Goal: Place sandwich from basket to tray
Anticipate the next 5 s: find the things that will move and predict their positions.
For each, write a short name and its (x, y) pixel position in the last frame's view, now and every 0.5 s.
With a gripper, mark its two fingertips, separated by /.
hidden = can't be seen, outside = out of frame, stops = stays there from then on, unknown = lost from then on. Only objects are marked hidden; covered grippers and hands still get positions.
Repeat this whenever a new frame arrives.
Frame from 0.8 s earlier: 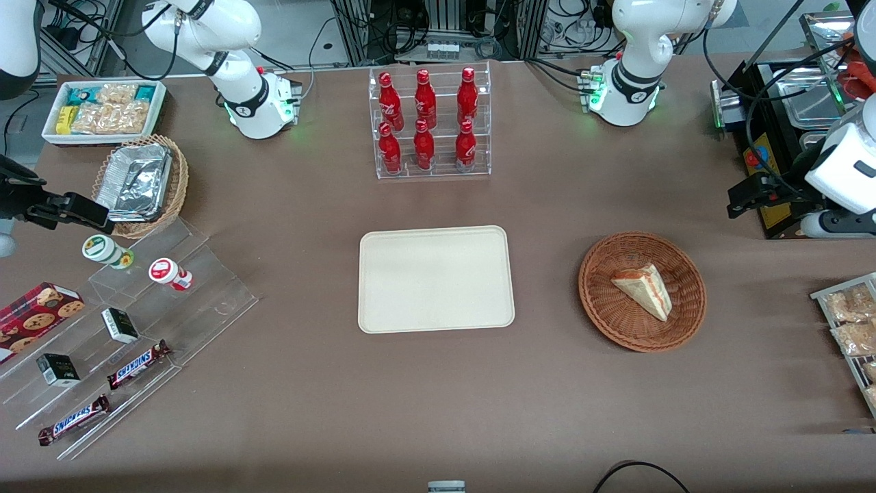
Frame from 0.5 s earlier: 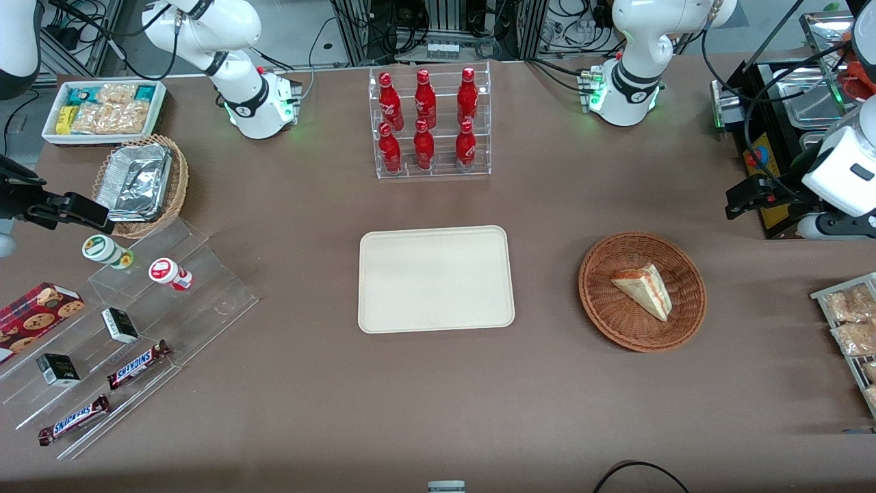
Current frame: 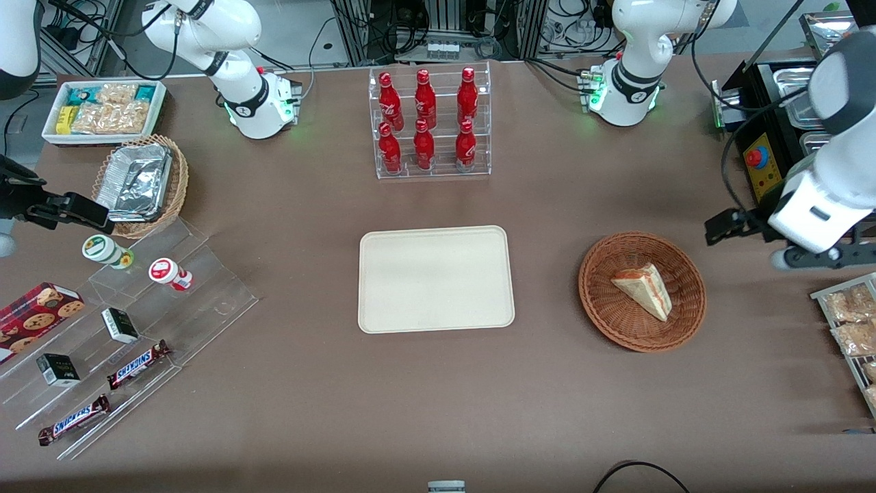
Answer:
triangular sandwich: (646, 290) (646, 290) (646, 290) (646, 290) (646, 290) (653, 290) (654, 290) (594, 290) (534, 290) (476, 288) (444, 283)
gripper: (711, 239)/(763, 236) (680, 273)/(722, 261) (654, 280)/(687, 263) (641, 283)/(672, 266) (634, 289)/(664, 272) (635, 289)/(653, 279) (661, 279)/(669, 275) (627, 274)/(634, 271) (534, 270)/(541, 268) (460, 272)/(467, 272) (439, 269)/(446, 269)

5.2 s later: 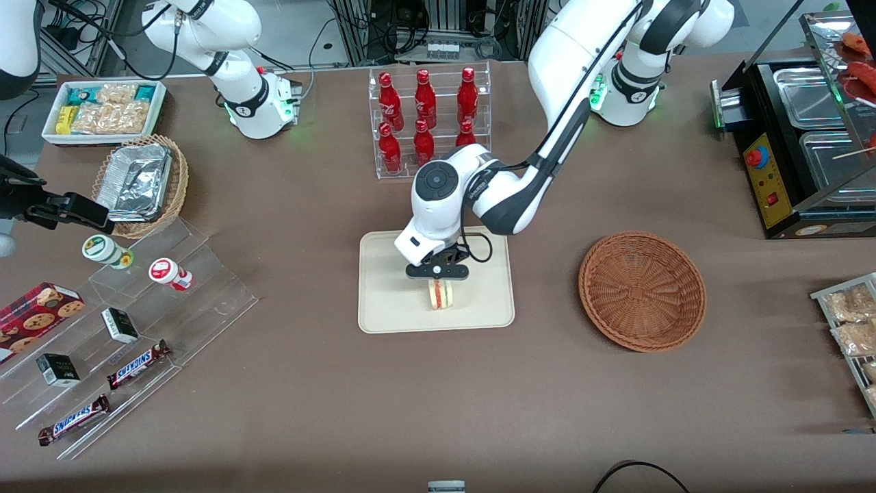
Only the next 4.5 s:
gripper: (436, 267)/(443, 267) (433, 266)/(439, 266) (423, 267)/(445, 268) (427, 269)/(468, 268) (501, 265)/(547, 253) (618, 248)/(671, 236) (727, 220)/(784, 213) (728, 202)/(785, 200) (733, 203)/(791, 202) (724, 201)/(782, 202)

